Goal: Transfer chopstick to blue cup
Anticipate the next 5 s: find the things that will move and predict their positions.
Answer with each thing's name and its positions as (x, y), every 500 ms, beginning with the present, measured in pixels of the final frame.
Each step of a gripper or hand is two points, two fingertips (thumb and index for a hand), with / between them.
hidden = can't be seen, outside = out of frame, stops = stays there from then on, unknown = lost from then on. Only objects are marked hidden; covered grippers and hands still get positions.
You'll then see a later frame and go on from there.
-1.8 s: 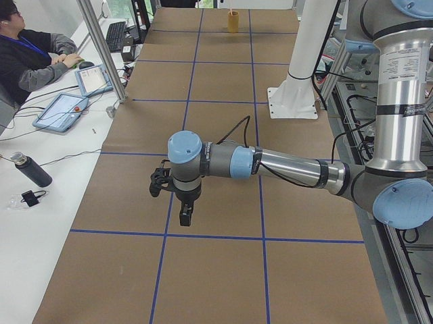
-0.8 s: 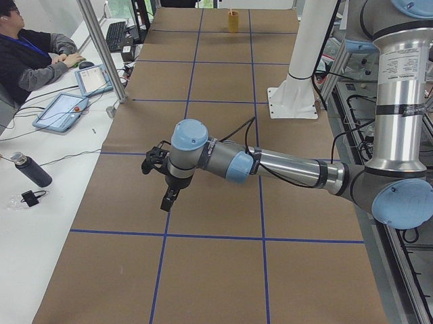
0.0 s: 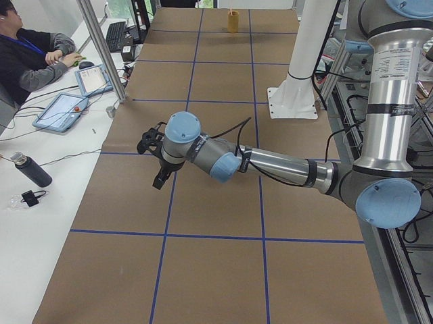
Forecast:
blue cup: hidden (224, 161) (224, 161) (224, 161) (224, 161) (224, 160) (225, 156) (212, 116) (212, 98) (215, 88) (215, 91)
hand on the left: (51, 55)/(49, 64) (31, 27)/(25, 25) (30, 23)/(21, 20) (30, 23)/(21, 20) (30, 24)/(21, 22) (29, 24)/(21, 21) (25, 24)/(18, 18) stops
robot's left gripper: (160, 185)/(173, 166) (181, 166)/(188, 147) (200, 162)/(206, 145) (216, 175)/(223, 158) (218, 174)/(224, 159) (219, 172)/(224, 160) (223, 161)/(223, 160) (209, 125)/(209, 124) (205, 93)/(205, 92) (215, 93)/(215, 92) (215, 96)/(215, 95)
robot's right gripper: (214, 4)/outside (211, 11)/(211, 5) stops

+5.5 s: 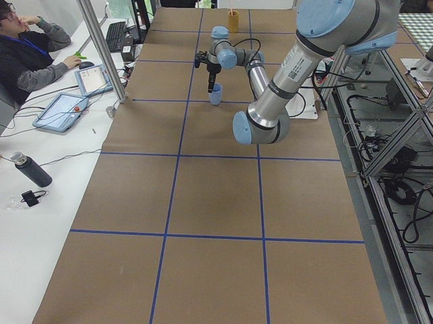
robot's left gripper: (209, 92)/(210, 86) (183, 99)/(190, 88) (151, 148)/(167, 136) (147, 165)/(166, 153) (148, 167)/(166, 154) stops
robot's right gripper: (211, 13)/(211, 7) (211, 8)/(211, 3) (220, 3)/outside (227, 5)/(229, 0) (230, 5)/(231, 2) (228, 4)/(230, 1) (226, 5)/(228, 2) (226, 6)/(227, 4) stops

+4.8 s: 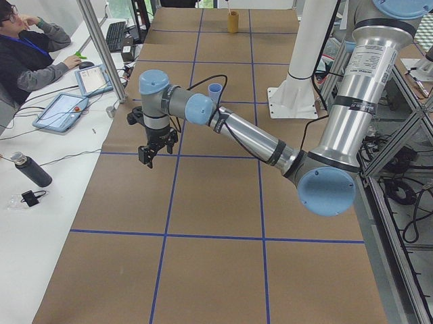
pink chopstick: (229, 12) (229, 11) (229, 11) (229, 10) (229, 8) (229, 6) (229, 3) hidden hidden (204, 6) (199, 17)
robot's left gripper: (151, 167)/(169, 154) (151, 167)/(169, 154) (151, 167)/(169, 154) (151, 167)/(169, 154) (151, 168)/(169, 155) (151, 168)/(170, 155) (152, 168)/(170, 155) (153, 175)/(170, 161) (157, 219)/(172, 198) (176, 245)/(183, 217) (185, 249)/(191, 221)
robot's right gripper: (225, 6)/(226, 5) (224, 5)/(225, 5) (223, 4)/(223, 3) (223, 1)/(223, 1) outside outside outside outside outside outside outside

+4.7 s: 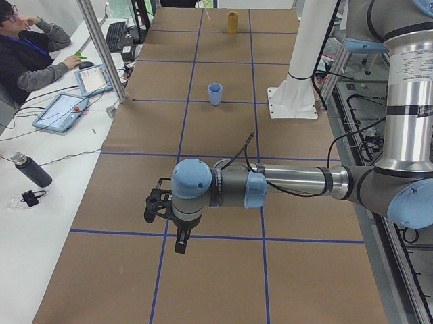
pink chopstick: (204, 6) (196, 24) (201, 38) (207, 52) (210, 63) (212, 71) (213, 79) (212, 81) stops
robot's left gripper: (181, 247)/(187, 219) (187, 250)/(193, 222) (189, 252)/(194, 224) (190, 252)/(195, 225) (190, 252)/(195, 225) (190, 253)/(195, 225) (190, 254)/(195, 226) (190, 254)/(195, 226) (190, 254)/(195, 226) (195, 259)/(199, 231) (191, 247)/(195, 221)
robot's right gripper: outside (188, 6)/(189, 6) (192, 25)/(193, 24) (198, 36)/(199, 36) (204, 46)/(205, 46) (204, 56)/(205, 55) (205, 65)/(206, 64) (205, 69)/(208, 67) (194, 57)/(202, 50) (184, 34)/(189, 26) (187, 16)/(187, 9)

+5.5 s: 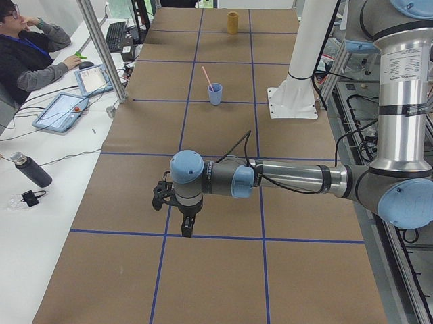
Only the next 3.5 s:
robot's right gripper: (206, 6)/outside (222, 8)/(222, 2) stops

